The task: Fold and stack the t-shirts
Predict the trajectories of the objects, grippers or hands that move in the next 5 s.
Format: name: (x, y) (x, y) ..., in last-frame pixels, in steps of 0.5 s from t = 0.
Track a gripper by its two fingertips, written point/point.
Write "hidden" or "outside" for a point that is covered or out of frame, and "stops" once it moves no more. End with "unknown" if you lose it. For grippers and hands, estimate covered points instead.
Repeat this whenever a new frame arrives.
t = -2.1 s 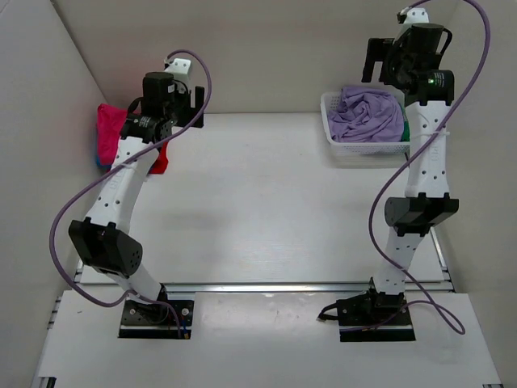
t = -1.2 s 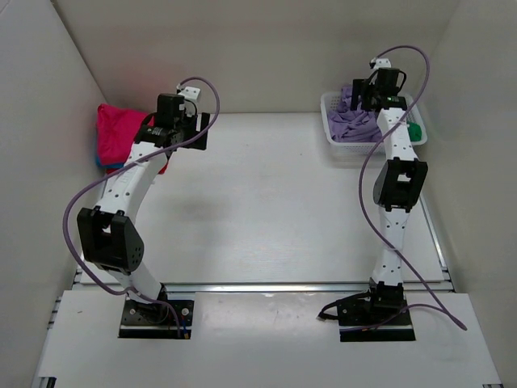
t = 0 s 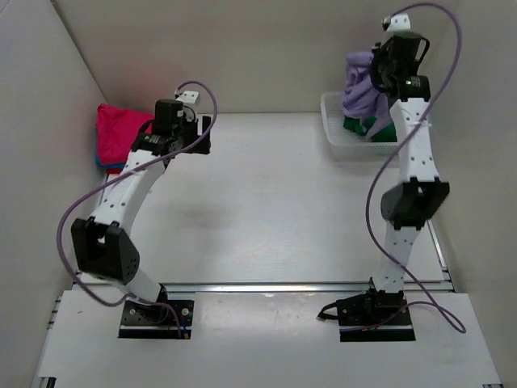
purple t-shirt: (369, 91) (317, 97) (278, 187) (277, 194) (277, 194) (277, 194) (277, 194) (273, 196) (263, 193) (261, 163) (259, 166)
robot's left gripper: (185, 141)/(209, 144) (156, 146)/(183, 146) (189, 176)/(210, 178) (209, 209)/(227, 210) (222, 221)/(240, 221) (232, 224)/(249, 224) (244, 230)/(254, 230) (248, 229)/(253, 229) (207, 176)/(207, 176) (113, 91)/(113, 91) (61, 104)/(61, 104)
robot's right gripper: (375, 68)/(380, 68) (347, 38)/(355, 36) (272, 173)/(297, 164) (306, 215)/(323, 213) (304, 233)/(317, 232) (309, 236)/(311, 236) (310, 235)/(312, 235) (313, 232)/(315, 232) (324, 197)/(326, 197) (411, 100)/(415, 100) (443, 122)/(447, 123)

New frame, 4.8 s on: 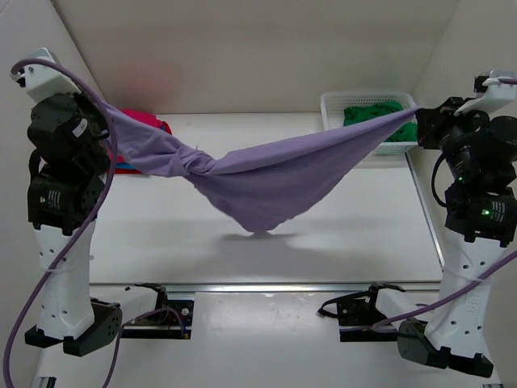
purple t-shirt: (258, 168) (261, 166) (268, 183) (250, 214) (244, 212) (244, 212) (244, 212) (244, 212) (241, 209) (230, 162) (223, 182)
robot's left gripper: (81, 94)/(81, 94) (53, 112)/(53, 112) (57, 120)/(57, 120) (123, 155)/(123, 155) (135, 159)/(135, 159) (143, 164)/(143, 164) (146, 164)/(146, 164) (147, 164)/(147, 164) (138, 145)/(138, 145) (65, 84)/(65, 84) (29, 91)/(29, 91)
robot's right gripper: (420, 109)/(423, 109) (479, 137)/(483, 139) (466, 119)/(470, 120) (371, 165)/(374, 165) (342, 163)/(348, 163) (301, 251)/(308, 249) (280, 252)/(295, 249) (283, 247)/(286, 247) (295, 186)/(298, 186) (371, 119)/(375, 119) (375, 113)/(378, 112)

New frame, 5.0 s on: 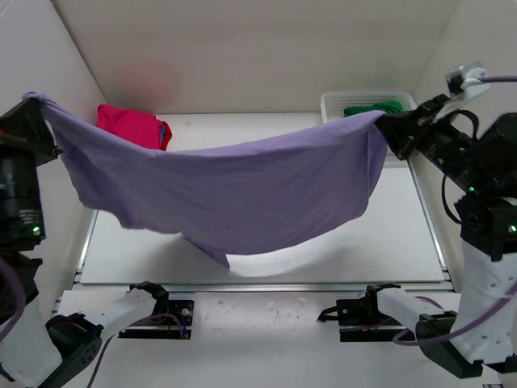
purple t-shirt: (223, 184) (238, 132) (254, 79) (219, 100) (231, 135) (239, 148) (240, 76) (240, 139) (242, 189) (244, 211) (247, 213)
robot's left gripper: (36, 90)/(36, 90) (160, 113)/(160, 113) (122, 25)/(122, 25) (108, 35)/(108, 35) (74, 21)/(74, 21) (133, 45)/(133, 45) outside (148, 154)/(148, 154) (157, 217)/(157, 217) (160, 213)/(160, 213) (153, 211)/(153, 211)
robot's right gripper: (371, 113)/(374, 112) (320, 110)/(322, 109) (362, 33)/(365, 33) (336, 77)/(339, 76) (362, 30)/(366, 28) (326, 50)/(329, 49) (361, 17)/(365, 16) (327, 144)/(329, 143) (329, 213)/(331, 212) (326, 248)/(328, 248) (338, 256)/(341, 257)

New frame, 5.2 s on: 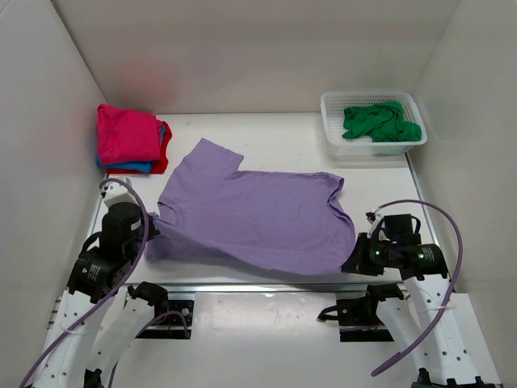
purple t-shirt: (249, 214) (250, 223) (248, 223) (246, 221) (246, 219) (246, 218) (246, 217) (242, 187) (218, 168) (227, 184) (231, 132)
robot's left gripper: (150, 215)/(150, 215) (148, 218)/(148, 218) (160, 200)/(160, 200) (166, 192)/(166, 192) (171, 187)/(171, 187) (175, 185)/(175, 185) (175, 183)/(175, 183) (136, 104)/(136, 104) (31, 101)/(31, 101) (116, 84)/(116, 84) (130, 37)/(130, 37)
robot's right gripper: (343, 269)/(345, 269) (339, 284)/(341, 285) (335, 283)/(337, 284) (337, 273)/(339, 274) (339, 267)/(341, 268) (342, 263)/(344, 264) (341, 252)/(343, 253) (348, 173)/(351, 173) (366, 139)/(368, 138) (341, 123)/(343, 123) (330, 58)/(332, 58)

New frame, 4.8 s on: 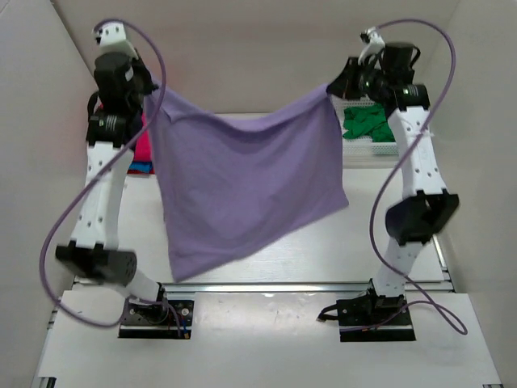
purple t-shirt: (240, 177) (217, 64) (212, 99) (231, 173) (241, 181) (240, 121) (235, 118) (242, 168) (246, 188) (246, 184) (246, 180)
robot's left gripper: (142, 66)/(142, 66) (93, 7)/(93, 7) (85, 10)/(85, 10) (47, 78)/(47, 78) (129, 86)/(129, 86) (140, 21)/(140, 21) (142, 119)/(142, 119) (161, 213)/(161, 213) (149, 208)/(149, 208) (159, 168)/(159, 168) (170, 147)/(170, 147)
robot's right gripper: (326, 88)/(328, 88) (353, 44)/(354, 44) (338, 53)/(340, 53) (386, 85)/(389, 83) (327, 87)/(329, 87) (326, 48)/(328, 48) (319, 118)/(321, 118) (310, 233)/(312, 233) (316, 252)/(318, 253) (316, 238)/(318, 239) (317, 229)/(319, 229)

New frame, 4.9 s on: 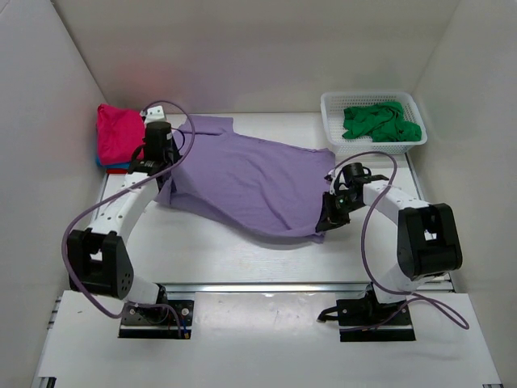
robot's left gripper: (169, 150)/(169, 150) (174, 137)/(174, 137) (172, 135)/(172, 135) (156, 139)/(172, 136) (155, 188)/(172, 186) (166, 197)/(178, 196) (163, 195)/(170, 194) (165, 193)/(165, 193) (163, 188)/(163, 188) (161, 189)/(161, 189) (149, 191)/(149, 191)
robot's right gripper: (317, 230)/(319, 230) (319, 223)/(321, 223) (320, 216)/(322, 216) (323, 202)/(340, 205) (310, 228)/(325, 232) (309, 226)/(324, 231) (309, 230)/(323, 234) (312, 232)/(323, 236) (317, 228)/(327, 231) (323, 225)/(325, 225) (344, 229)/(346, 230)

